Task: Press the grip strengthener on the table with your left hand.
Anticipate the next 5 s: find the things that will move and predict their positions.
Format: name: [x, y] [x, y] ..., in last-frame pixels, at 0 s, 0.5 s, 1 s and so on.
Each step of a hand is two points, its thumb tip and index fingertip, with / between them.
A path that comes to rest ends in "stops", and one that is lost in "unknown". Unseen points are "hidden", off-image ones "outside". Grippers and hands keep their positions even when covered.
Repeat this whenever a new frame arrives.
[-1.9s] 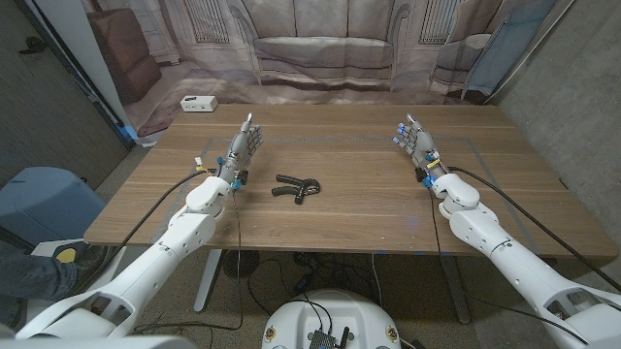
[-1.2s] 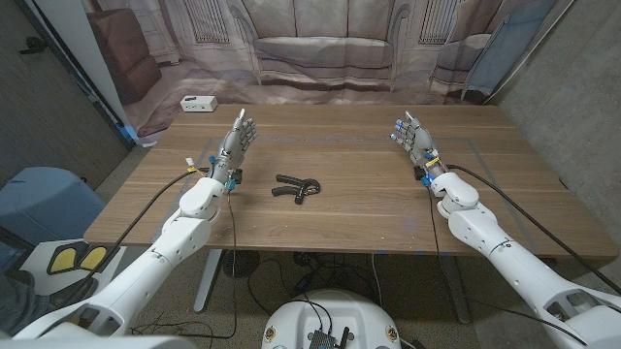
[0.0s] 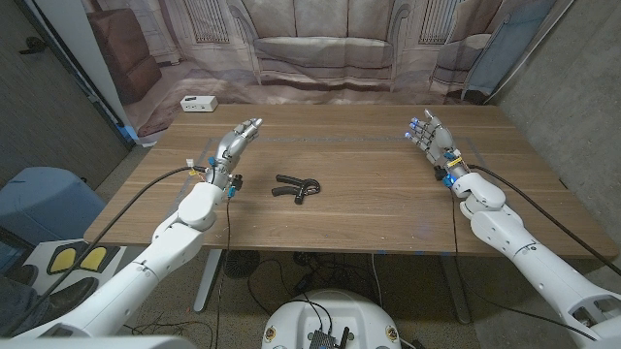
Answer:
left robot hand: [261, 120]/[255, 119] [262, 123]/[253, 118] [263, 127]/[256, 118] [268, 133]/[262, 118] [271, 138]/[263, 118] [273, 144]/[265, 120] [271, 151]/[263, 124] [268, 160]/[265, 128] [266, 165]/[269, 135] [262, 167]/[272, 139] [262, 171]/[276, 143]

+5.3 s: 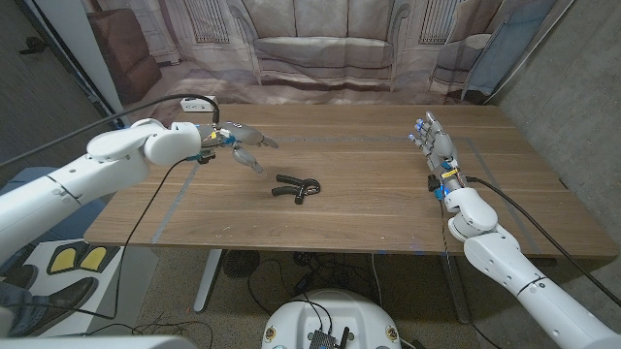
left robot hand: [265, 175]/[278, 146] [264, 179]/[283, 151] [267, 184]/[286, 153] [270, 188]/[289, 154] [274, 192]/[292, 156] [278, 195]/[296, 160] [283, 197]/[299, 163] [285, 198]/[300, 166] [286, 198]/[300, 169] [287, 197]/[301, 173] [289, 197]/[302, 177]

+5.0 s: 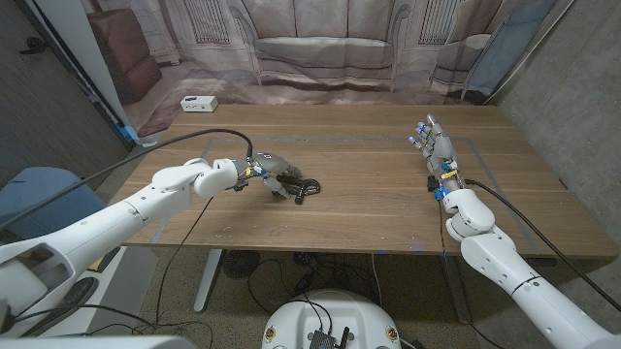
black grip strengthener: [297, 188] [297, 188] [298, 187] [296, 186] [292, 187] [293, 182] [295, 177] [298, 172] [301, 172] [304, 173] [305, 176]
left robot hand: [289, 197]/[302, 177] [289, 197]/[301, 179] [290, 196]/[300, 180] [289, 195]/[297, 180] [284, 196]/[294, 180] [284, 191]/[295, 175] [287, 184]/[297, 169] [290, 180]/[299, 165] [292, 179]/[303, 164] [295, 181]/[306, 165] [295, 183]/[307, 168]
right robot hand: [429, 114]/[420, 124] [431, 116]/[421, 125] [433, 118]/[423, 127] [435, 117]/[425, 126] [438, 116]/[427, 124] [441, 115]/[429, 124] [443, 115]/[431, 123] [447, 114]/[435, 122] [450, 113]/[439, 120] stops

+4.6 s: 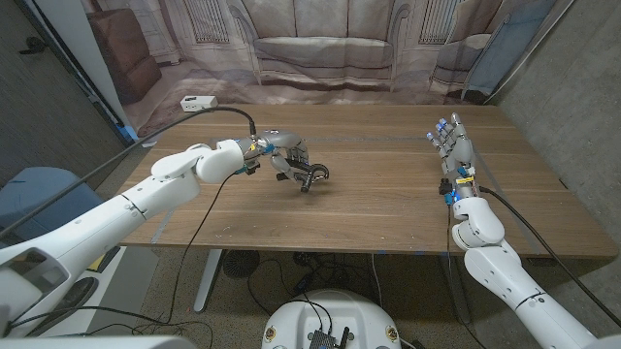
black grip strengthener: [305, 174] [305, 177] [305, 180] [304, 179] [303, 176] [301, 178] [300, 180] [298, 181] [295, 185] stops
left robot hand: [296, 181]/[307, 166] [295, 184]/[307, 169] [294, 187]/[307, 172] [294, 186]/[306, 171] [293, 185]/[304, 170] [292, 186]/[302, 171] [290, 187]/[301, 172] [289, 188]/[299, 174] [288, 191]/[297, 177] stops

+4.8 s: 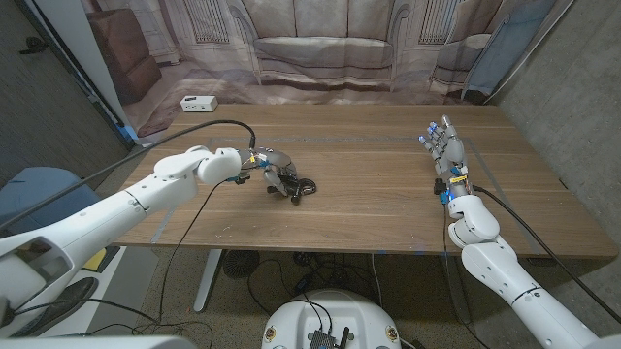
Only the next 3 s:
left robot hand: [286, 195]/[296, 179] [285, 195]/[295, 179] [284, 194]/[295, 177] [291, 182]/[295, 164] [299, 164]/[296, 147] [298, 143]/[293, 131] [296, 122]/[290, 115]

